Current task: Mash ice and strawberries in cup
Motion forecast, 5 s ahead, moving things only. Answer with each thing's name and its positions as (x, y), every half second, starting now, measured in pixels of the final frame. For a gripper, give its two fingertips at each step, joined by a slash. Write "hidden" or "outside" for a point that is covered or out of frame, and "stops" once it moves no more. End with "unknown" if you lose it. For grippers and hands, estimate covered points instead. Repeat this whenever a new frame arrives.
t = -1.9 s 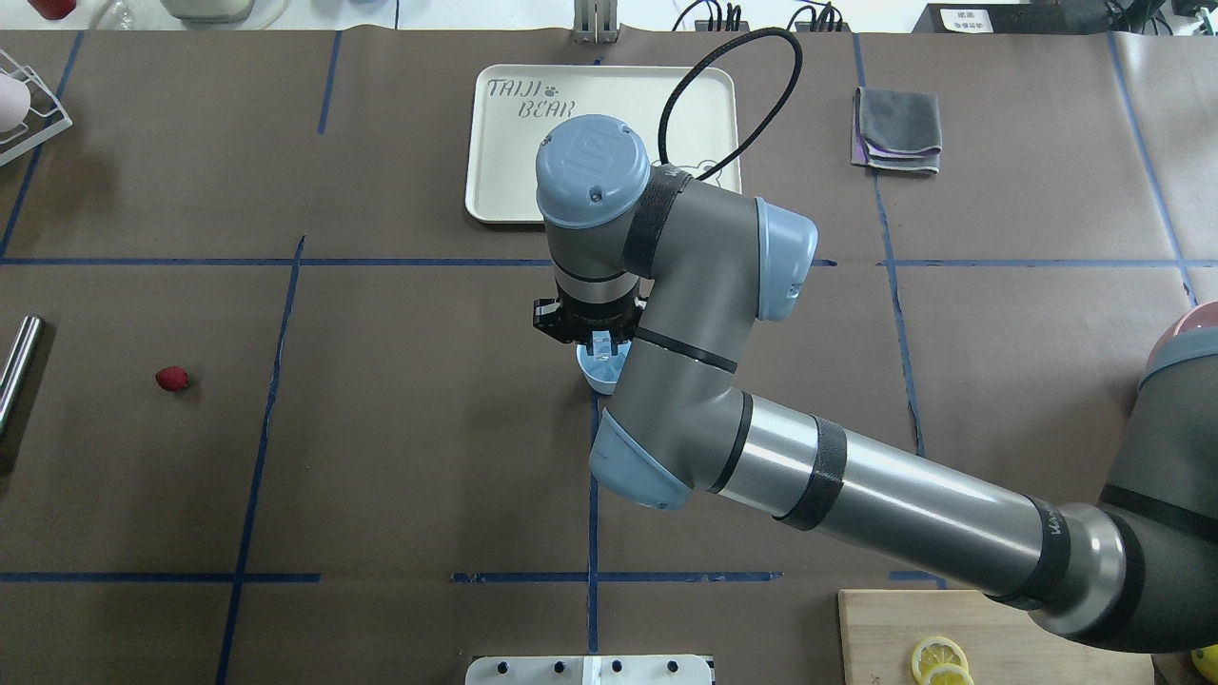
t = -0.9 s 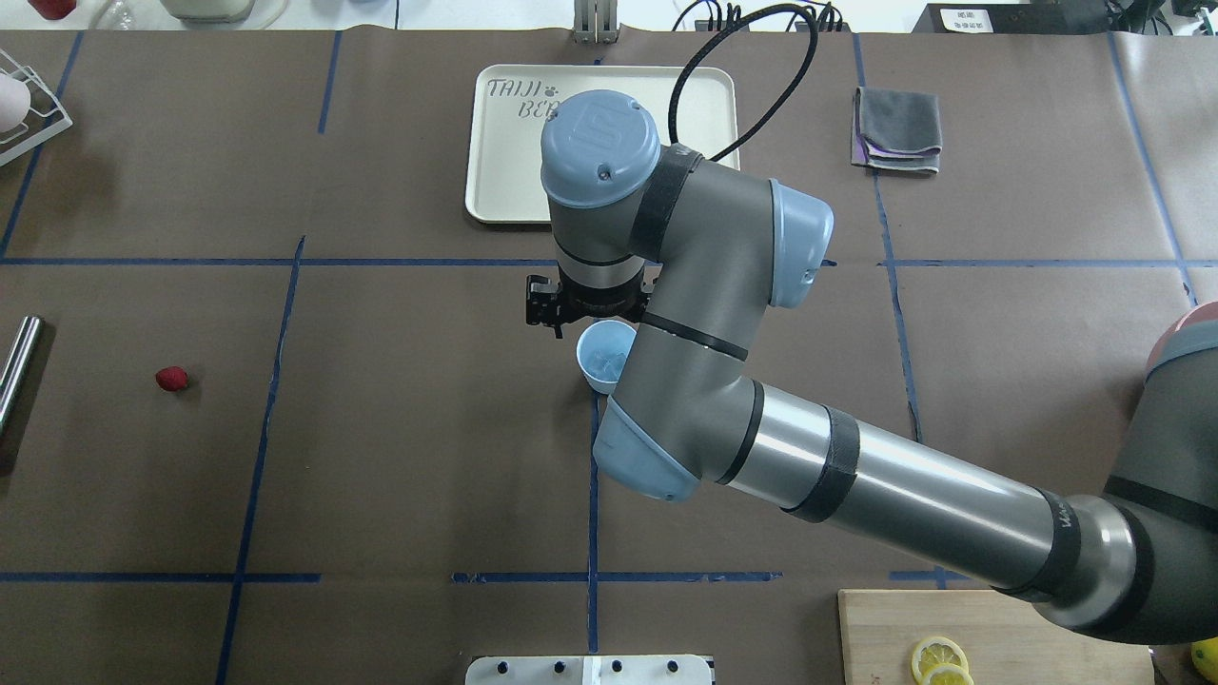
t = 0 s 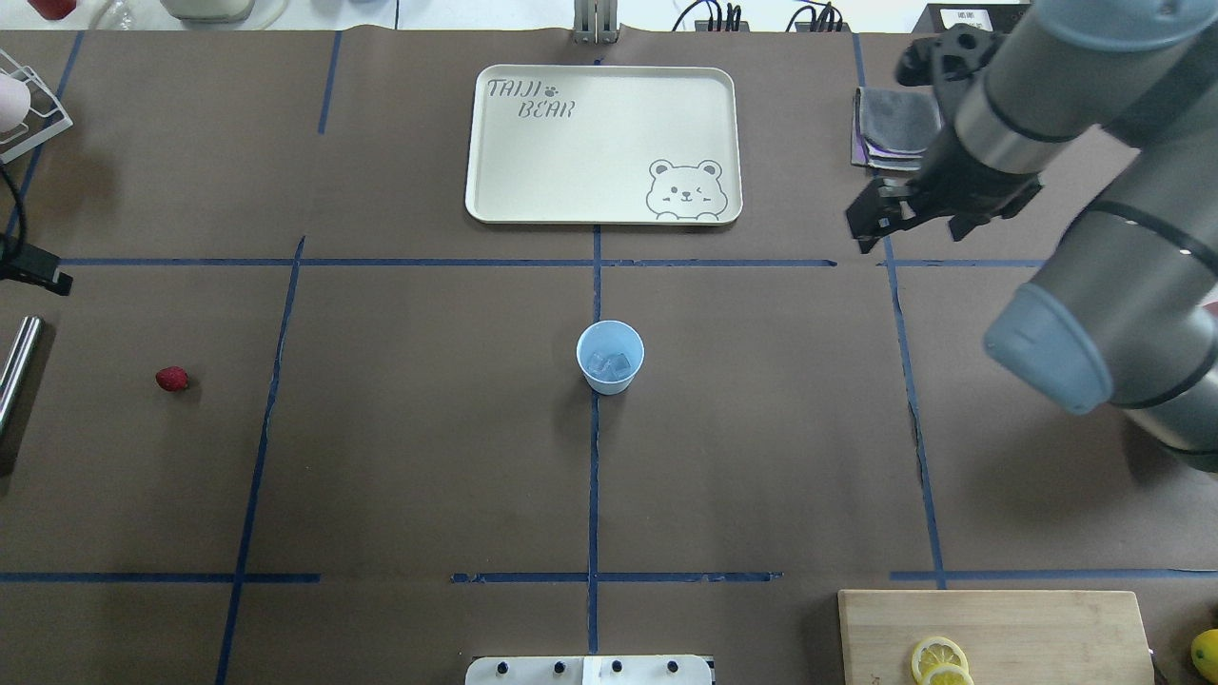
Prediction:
robot's left gripper: outside/(70, 289) (115, 352)/(185, 350) (140, 380)/(210, 379) (141, 388)/(208, 388) (142, 388)/(207, 388) (144, 385)/(207, 385) (143, 382)/(204, 381) (150, 381)/(200, 381) (152, 380)/(197, 380) stops
robot's right gripper: (862, 246)/(946, 234) (1044, 244)/(1126, 226) (1072, 251)/(1153, 234) stops

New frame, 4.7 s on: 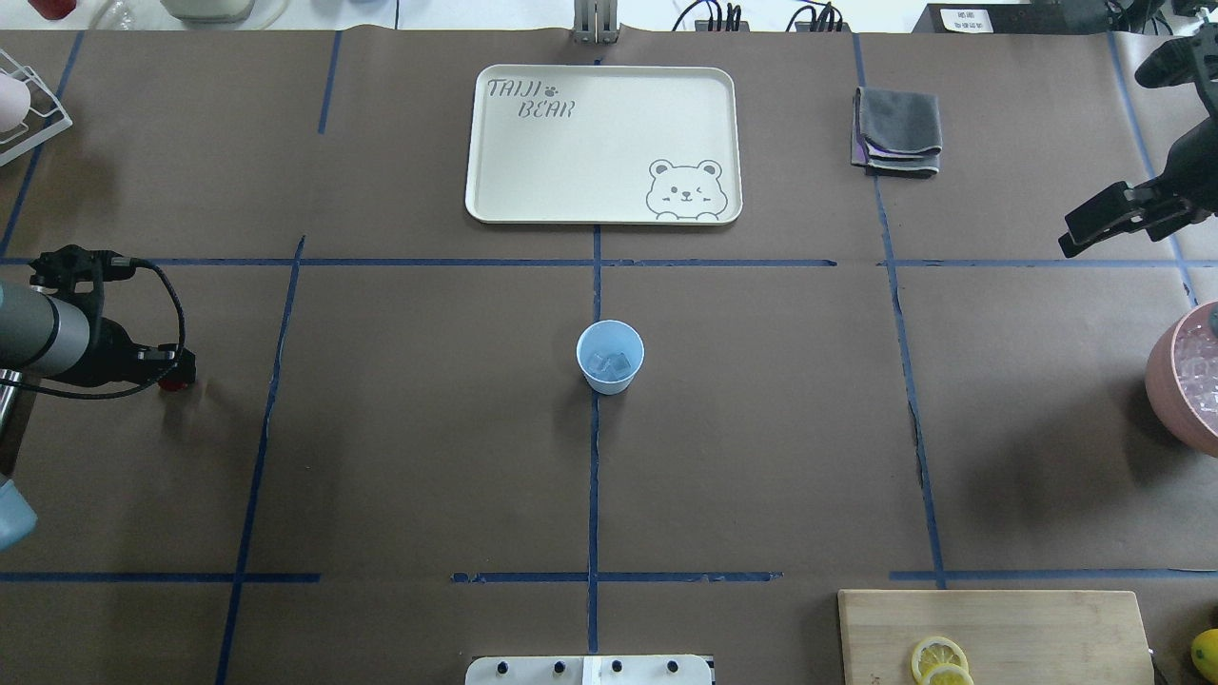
red strawberry: (173, 379) (171, 376) (177, 350) (235, 291) (447, 301) (571, 310) (610, 318) (606, 328) (607, 354) stops
robot's left gripper: (149, 375)/(194, 374) (159, 375)/(190, 374) (152, 351)/(175, 349) (215, 278)/(241, 273) (440, 304)/(465, 298) (583, 310)/(607, 304) (598, 320)/(622, 314) (593, 329)/(617, 323) (596, 356)/(621, 350) stops
robot's right gripper: (1066, 249)/(1145, 233) (1066, 249)/(1146, 234) (1069, 250)/(1149, 235) (1111, 244)/(1193, 231) (1216, 263)/outside outside stops

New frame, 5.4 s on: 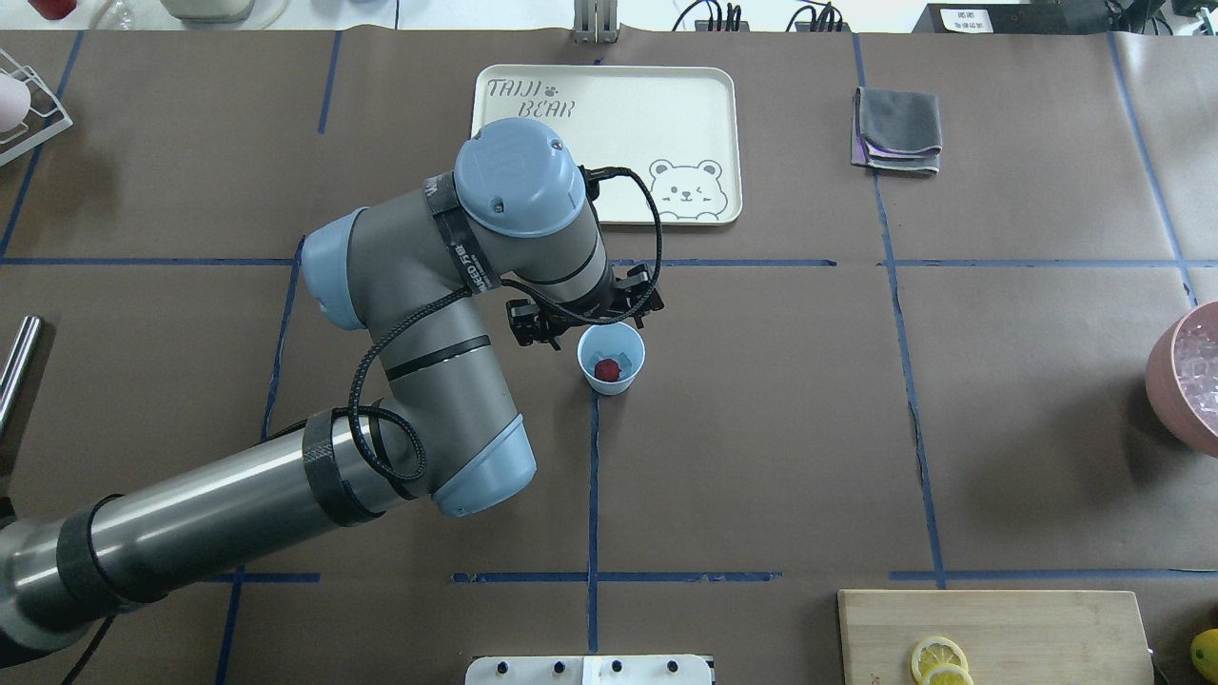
robot's left gripper: (556, 339)/(627, 321) (392, 291)/(469, 284) (202, 240)/(278, 250) outside/(42, 251) outside outside/(32, 286) outside/(52, 331) outside/(40, 356) outside/(53, 360) outside/(49, 363) (13, 360)/(38, 362)

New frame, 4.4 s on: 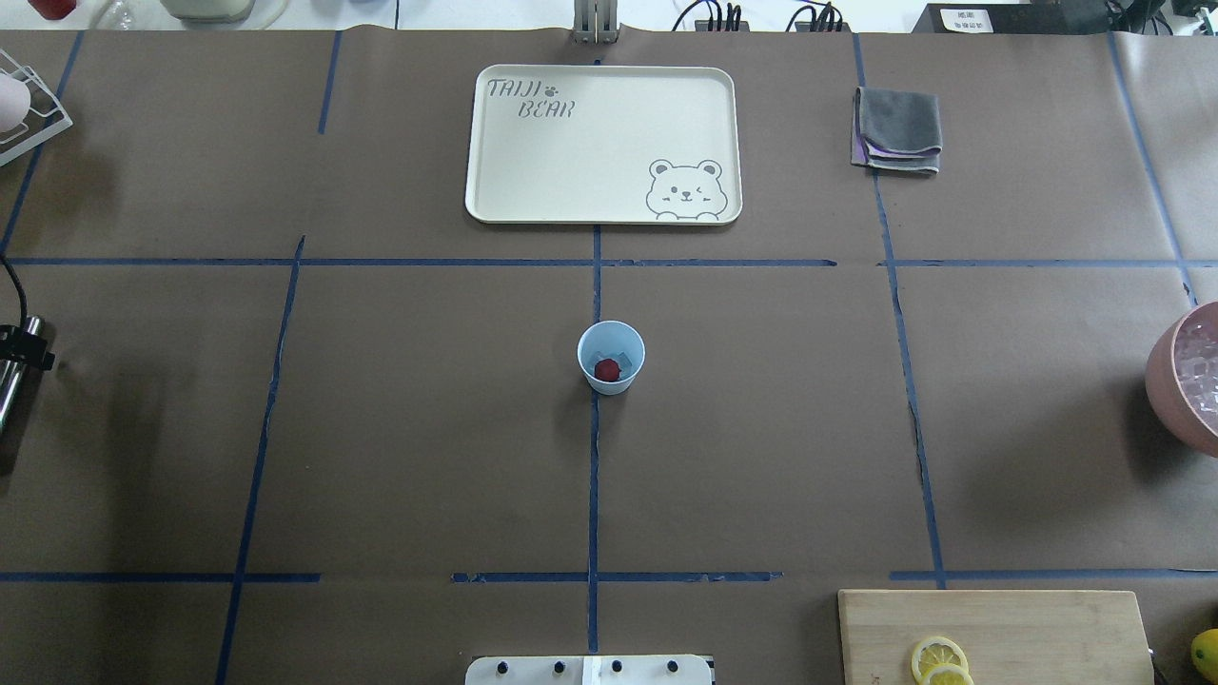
steel muddler with black tip: (8, 386) (10, 386) (12, 382) (29, 313) (59, 237) (143, 165) (266, 147) (414, 195) (505, 225) (539, 251) (569, 256)
robot's left gripper: outside/(51, 362) (9, 360)/(41, 362) (19, 355)/(39, 356) (27, 310)/(48, 311) (65, 188)/(88, 192) (141, 111)/(165, 117) (256, 93)/(279, 101) (424, 153)/(444, 163) (500, 182)/(519, 192) (529, 212)/(549, 222) (562, 218)/(582, 228)

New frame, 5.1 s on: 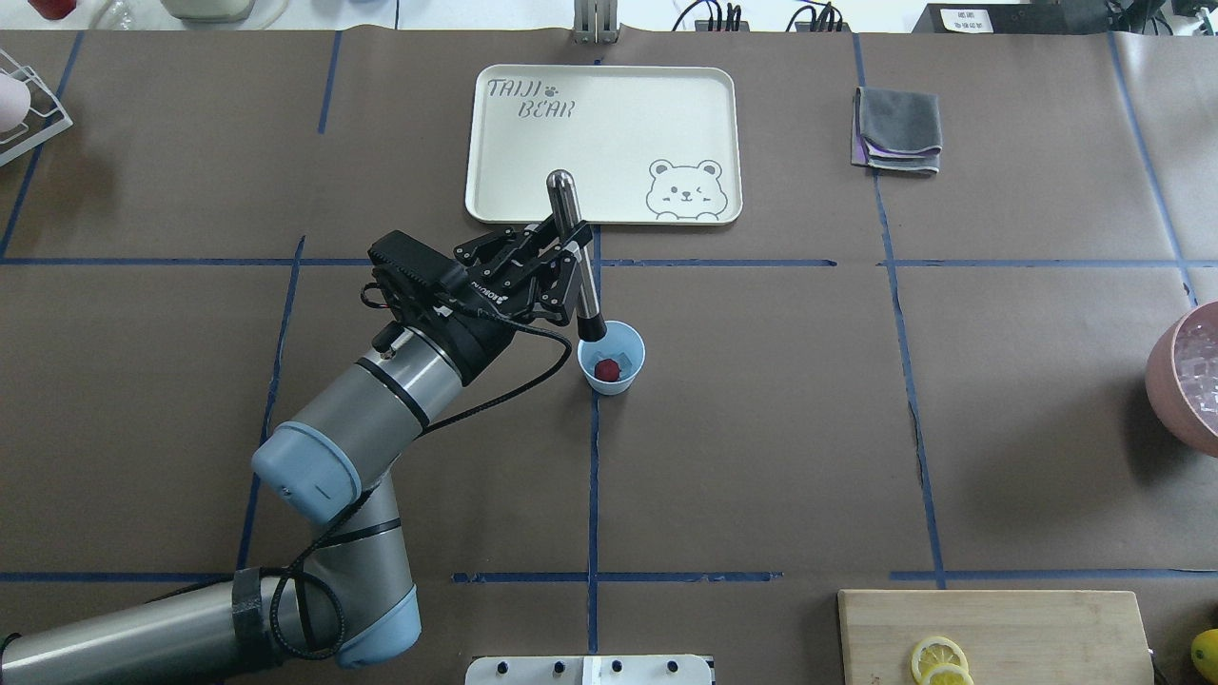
steel muddler with black tip: (577, 257) (595, 269) (600, 280) (598, 287) (594, 291) (594, 295) (600, 289) (599, 275) (558, 220) (453, 187) (283, 205)
robot's left gripper: (569, 217)/(590, 227) (588, 229)/(609, 238) (596, 246)/(616, 256) (592, 250)/(612, 260) (588, 255)/(608, 265) (587, 259)/(607, 268) (591, 260)/(610, 270) (598, 239)/(619, 249) (571, 172)/(593, 182) (442, 137)/(460, 142) (253, 164)/(269, 163)

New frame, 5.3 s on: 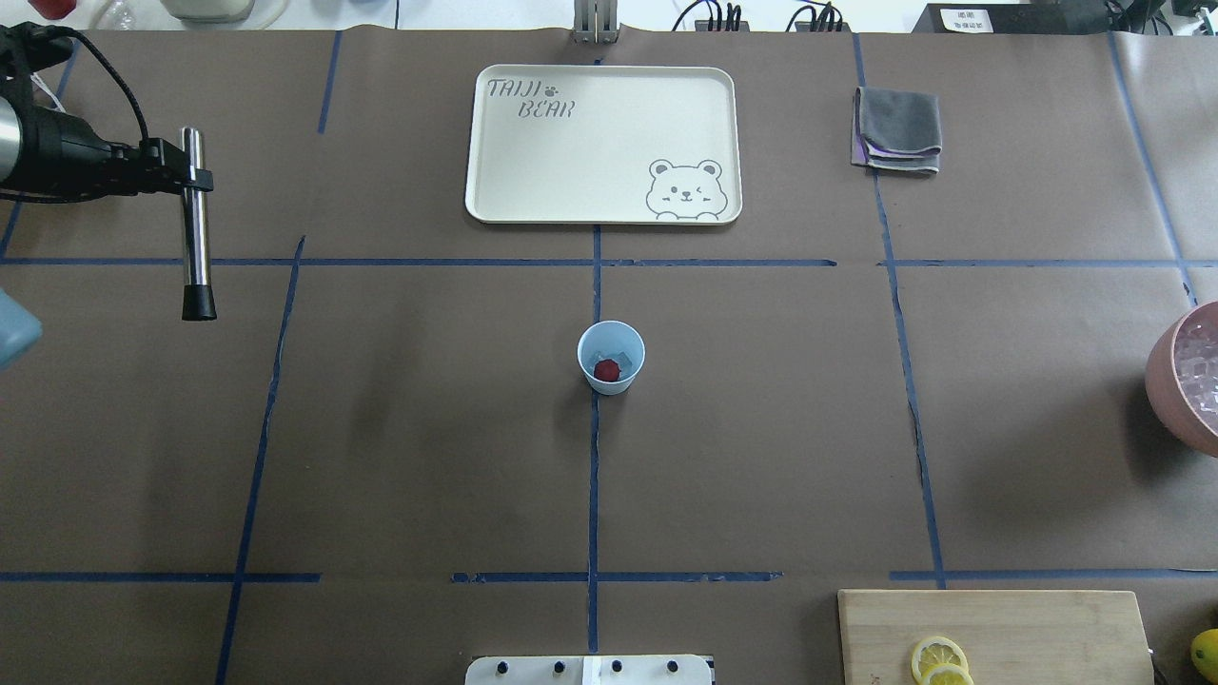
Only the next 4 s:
steel muddler with black tip: (194, 225) (124, 273) (53, 321) hidden hidden hidden hidden (0, 333) (0, 333)
robot's left gripper: (194, 190)/(211, 186) (132, 261)/(150, 260) (63, 313)/(82, 314) outside/(17, 319) outside/(4, 318) outside/(3, 319) outside/(5, 324) outside/(14, 322) outside

